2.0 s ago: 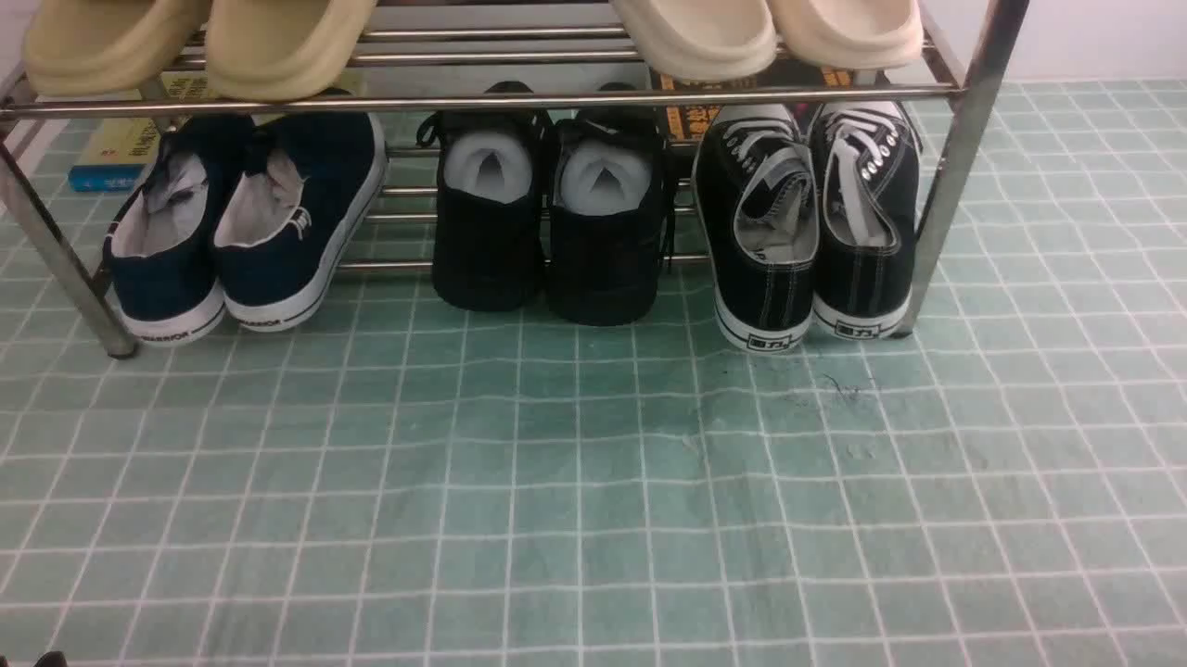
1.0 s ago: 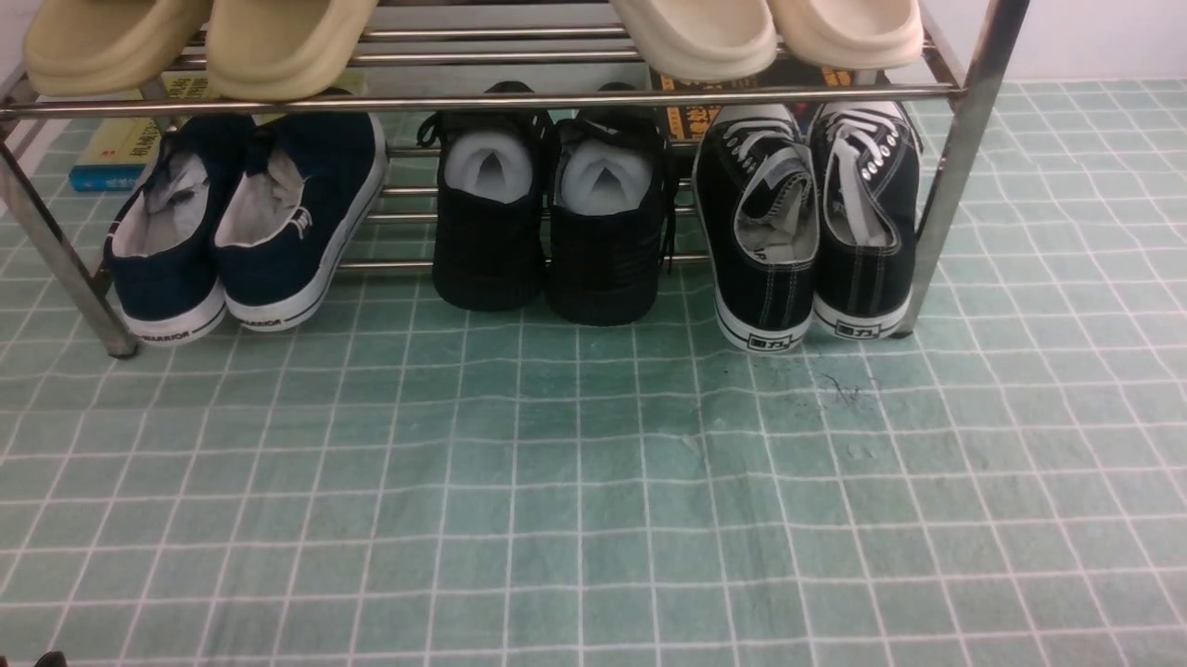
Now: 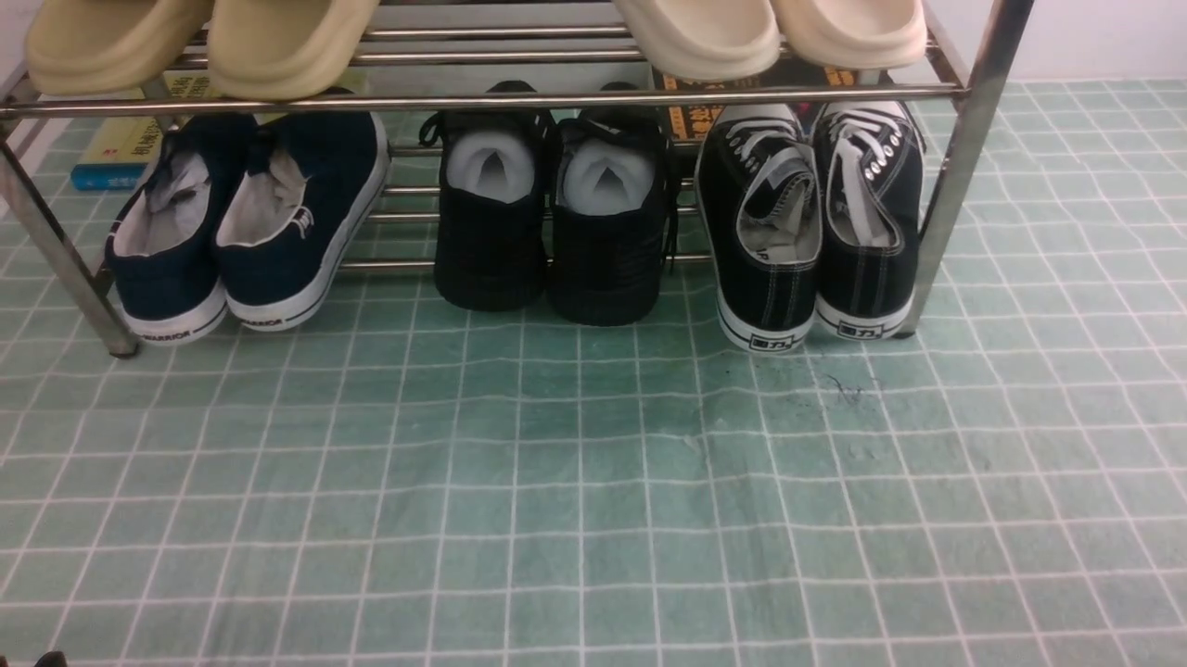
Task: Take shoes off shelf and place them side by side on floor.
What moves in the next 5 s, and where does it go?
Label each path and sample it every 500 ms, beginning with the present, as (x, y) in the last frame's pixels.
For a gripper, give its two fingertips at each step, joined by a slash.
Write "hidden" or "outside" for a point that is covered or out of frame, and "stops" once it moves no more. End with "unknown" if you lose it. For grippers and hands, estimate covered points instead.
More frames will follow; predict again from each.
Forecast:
black canvas sneaker with white laces: (757, 226) (757, 226) (757, 226) (757, 227) (758, 234) (758, 241) (778, 220) (784, 289) (780, 388) (773, 489) (748, 459)
robot's right gripper: outside outside (891, 384)/(896, 384) (769, 284)/(814, 272) (705, 267)/(757, 248) (732, 280)/(735, 279) (753, 249)/(757, 249) (737, 290)/(741, 289) (809, 555)/(814, 553) (732, 529)/(737, 527) (704, 497)/(709, 495)

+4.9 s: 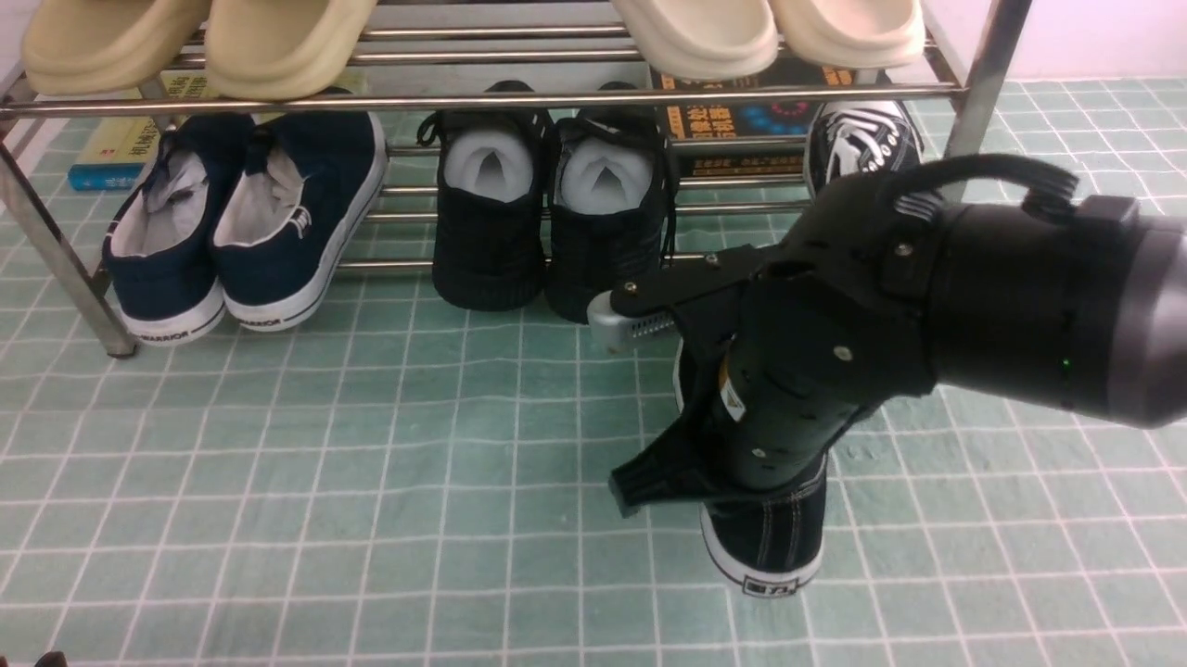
black canvas sneaker with white laces: (864, 217) (864, 217) (864, 217) (864, 217) (861, 210) (862, 206) (878, 236) (907, 313) (936, 389) (943, 434) (919, 431)
robot's right gripper: (712, 493)/(716, 491) (696, 512)/(701, 510) (690, 537)/(722, 525) (770, 349)/(792, 341) (843, 273)/(876, 267) (812, 256)/(871, 244) (782, 216)/(849, 200) (808, 266)/(816, 264) (849, 327)/(853, 326) (926, 485)/(930, 484) (892, 449)/(897, 447)

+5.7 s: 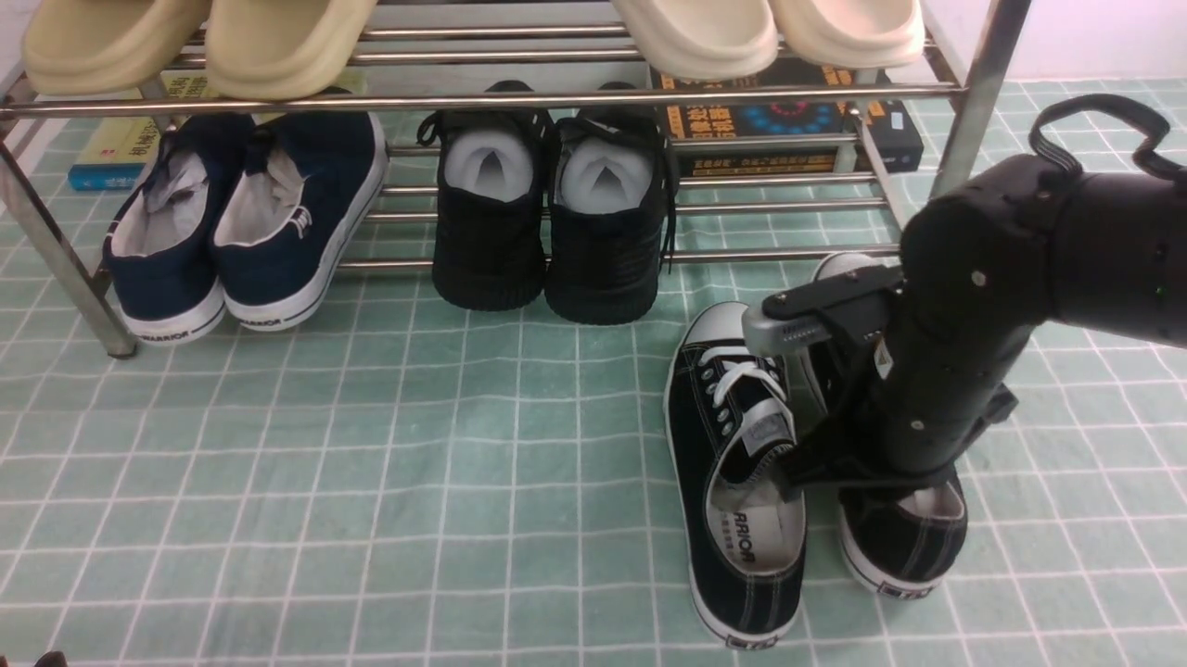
black canvas sneaker with white laces: (885, 426) (877, 451) stops
robot's left gripper: outside outside outside outside outside outside (95, 651)/(112, 624) (78, 648)/(98, 622) (47, 650)/(76, 627) outside/(26, 630) outside
robot's right gripper: (856, 505)/(861, 503) (856, 519)/(865, 516) (860, 486)/(907, 467) (1121, 422)/(1121, 422) (1123, 487)/(1124, 487) (1115, 536)/(1117, 535) (1116, 556)/(1120, 554) (1116, 557)/(1120, 554) outside outside outside

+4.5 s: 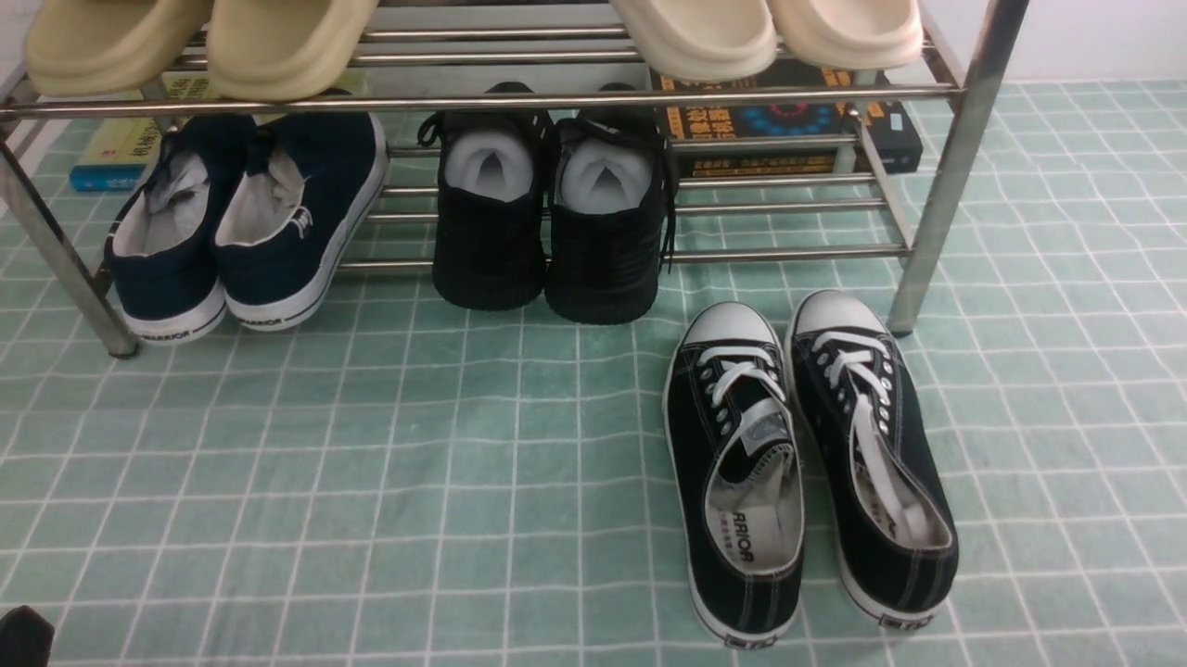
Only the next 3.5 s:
robot's left gripper: outside/(29, 630) outside outside outside outside outside outside outside

